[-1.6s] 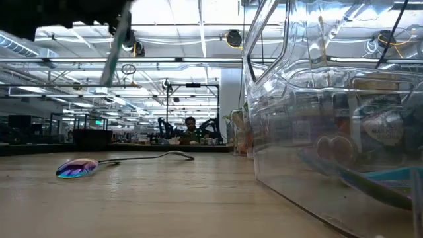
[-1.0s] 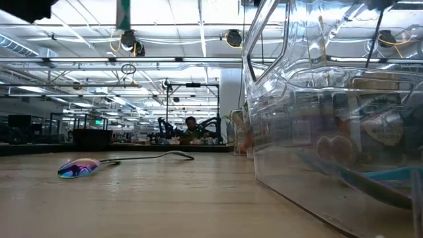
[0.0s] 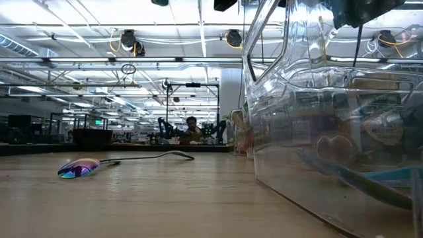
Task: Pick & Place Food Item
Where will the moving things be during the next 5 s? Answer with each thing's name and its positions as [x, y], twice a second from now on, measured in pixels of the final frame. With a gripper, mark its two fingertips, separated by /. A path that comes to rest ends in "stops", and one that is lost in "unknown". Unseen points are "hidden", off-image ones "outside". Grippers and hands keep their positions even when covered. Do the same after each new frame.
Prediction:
green and white patterned knife: [160, 2] [164, 8] [168, 14] [166, 22] [172, 30] [173, 31] [171, 23] [180, 13] hidden hidden hidden
robot's left gripper: outside outside outside outside outside outside outside outside outside [126, 2]/outside [125, 29]/[104, 3]

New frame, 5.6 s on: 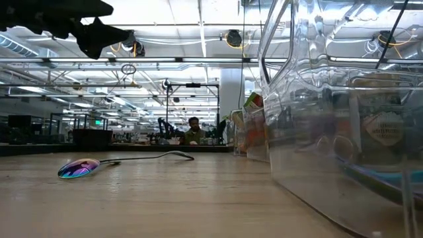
iridescent spoon: [85, 167] [85, 167] [85, 167] [85, 167] [85, 167] [85, 167] [112, 167] [160, 165] [179, 164] [186, 163] [183, 161]
robot's left gripper: [130, 34]/[114, 10] [130, 34]/[114, 10] [130, 35]/[114, 9] [137, 82]/[133, 60] [137, 131]/[135, 124] [109, 138]/[86, 142] [133, 154]/[104, 168] [155, 151]/[162, 155] [185, 139]/[175, 142] [184, 166]/[167, 173] [177, 180]/[173, 182]

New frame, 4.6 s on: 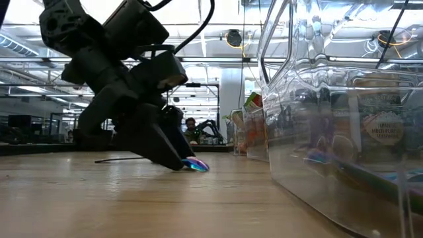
iridescent spoon: [186, 163] [182, 160] [175, 99] [138, 40] [158, 19] [210, 19] [216, 19] [223, 17] hidden hidden hidden
robot's left gripper: [183, 173]/[167, 182] [176, 181]/[175, 182] [185, 119]/[185, 119] [154, 18]/[154, 18] outside outside outside outside [236, 19]/outside [236, 24]/[241, 5] [236, 24]/[241, 5]

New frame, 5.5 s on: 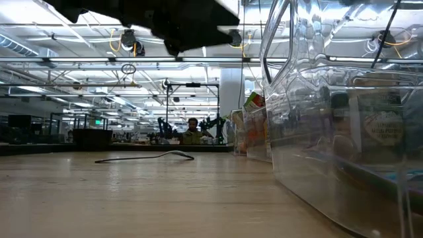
silver fork: [148, 157] [148, 157] [148, 157] [148, 156] [152, 116] [159, 57] hidden hidden hidden hidden hidden
robot's left gripper: [232, 35]/[238, 18] [163, 117]/[174, 115] [161, 156]/[172, 159] [163, 163]/[164, 164] [165, 130]/[165, 130] outside outside outside outside outside outside

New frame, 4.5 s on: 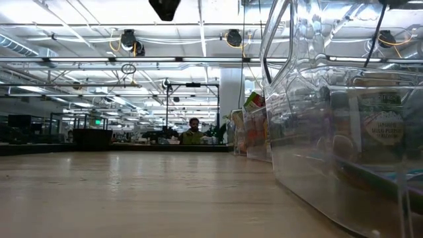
silver fork: hidden hidden hidden hidden [387, 151] [394, 163] stops
robot's left gripper: outside outside outside outside outside outside [130, 3]/outside [110, 30]/[89, 9] [105, 31]/[84, 12] [104, 35]/[81, 16] [106, 44]/[86, 28]
robot's right gripper: outside outside outside outside outside outside outside [369, 10]/[350, 19] [373, 10]/[356, 21] [362, 28]/[344, 41] [336, 61]/[325, 70]

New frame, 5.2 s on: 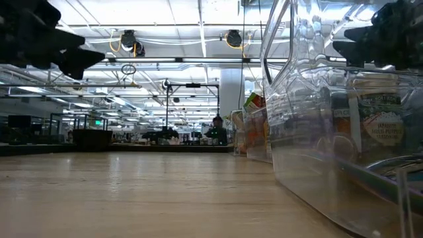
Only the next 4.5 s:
robot's left gripper: [106, 54]/[86, 39] [103, 60]/[87, 45] [104, 63]/[87, 49] [105, 60]/[88, 54] stops
robot's right gripper: [340, 53]/[327, 63] [336, 61]/[325, 70] [334, 74]/[324, 79] [317, 89]/[319, 90] [319, 94]/[318, 98] stops

